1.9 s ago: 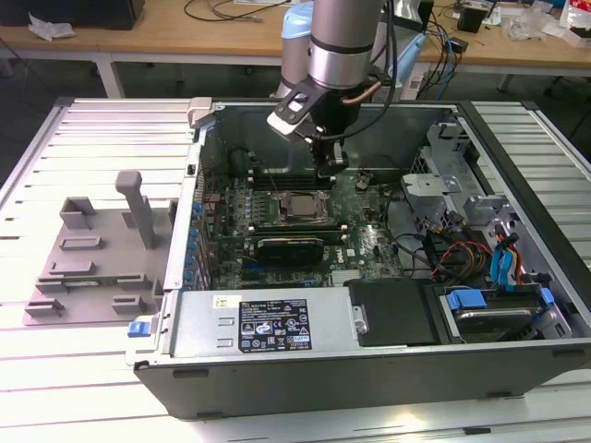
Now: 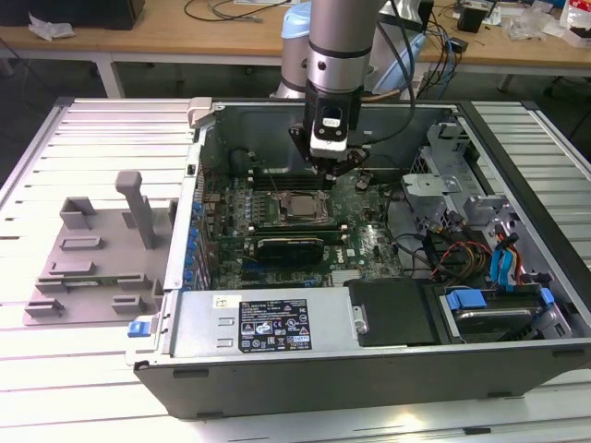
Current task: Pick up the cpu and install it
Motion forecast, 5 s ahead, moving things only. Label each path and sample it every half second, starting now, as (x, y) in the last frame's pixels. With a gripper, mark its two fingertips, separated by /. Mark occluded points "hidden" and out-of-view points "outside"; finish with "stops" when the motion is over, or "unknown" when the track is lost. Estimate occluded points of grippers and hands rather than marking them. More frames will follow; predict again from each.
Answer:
gripper: (323, 188)/(323, 188) (324, 188)/(323, 188) (324, 189)/(324, 189) (324, 189)/(324, 189) (325, 189)/(324, 189) (325, 188)/(324, 188) (321, 189)/(321, 189) (320, 191)/(320, 191) (318, 193)/(317, 193) (308, 194)/(307, 195) (305, 197)/(305, 197)

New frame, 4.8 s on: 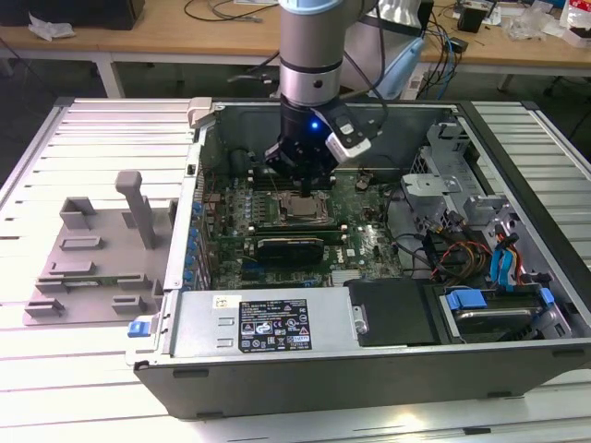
gripper: (305, 196)/(305, 196) (304, 198)/(304, 198) (297, 200)/(297, 200) (291, 203)/(291, 203) (290, 204)/(290, 204) (288, 207)/(288, 207) (287, 210)/(287, 210) (287, 208)/(287, 208) (288, 201)/(287, 201) (295, 200)/(294, 200) (306, 200)/(306, 200)

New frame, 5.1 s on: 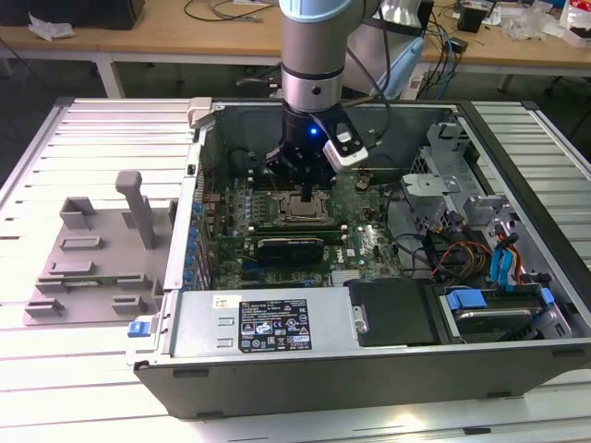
gripper: (307, 200)/(306, 200) (307, 194)/(307, 194) (308, 190)/(307, 190) (308, 190)/(307, 190) (308, 189)/(307, 190) (307, 189)/(307, 189) (302, 189)/(302, 189) (298, 190)/(297, 190) (293, 190)/(293, 190) (284, 190)/(284, 190) (274, 190)/(273, 190)

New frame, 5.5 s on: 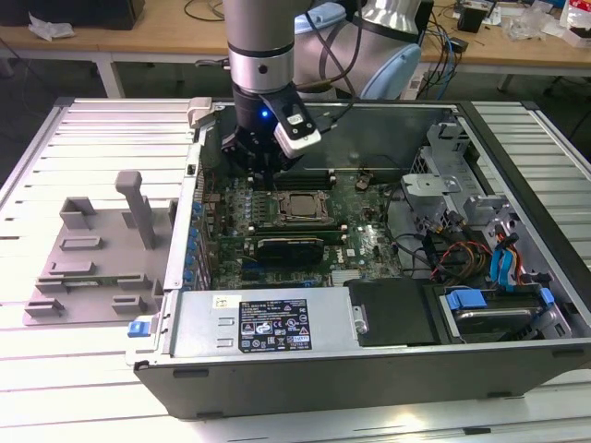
thin metal CPU socket lever: (272, 178) (272, 178) (272, 178) (272, 178) (272, 178) (272, 178) (272, 178) (277, 178) (286, 177) (287, 177) (294, 181)
gripper: (270, 190)/(269, 190) (269, 188)/(269, 188) (268, 186)/(268, 186) (264, 185)/(264, 185) (259, 181)/(259, 181) (258, 175)/(258, 175) (258, 172)/(258, 172) (269, 172)/(269, 172) (284, 171)/(284, 171) (286, 172)/(286, 172) (295, 173)/(295, 173)

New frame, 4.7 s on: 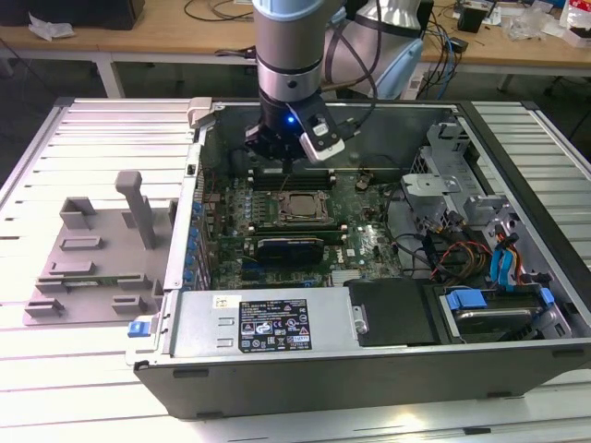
thin metal CPU socket lever: (288, 177) (295, 181) (298, 183) stops
gripper: (290, 172)/(289, 172) (296, 173)/(295, 173) (298, 176)/(297, 176) (298, 178)/(298, 178) (298, 179)/(298, 179) (298, 181)/(298, 181) stops

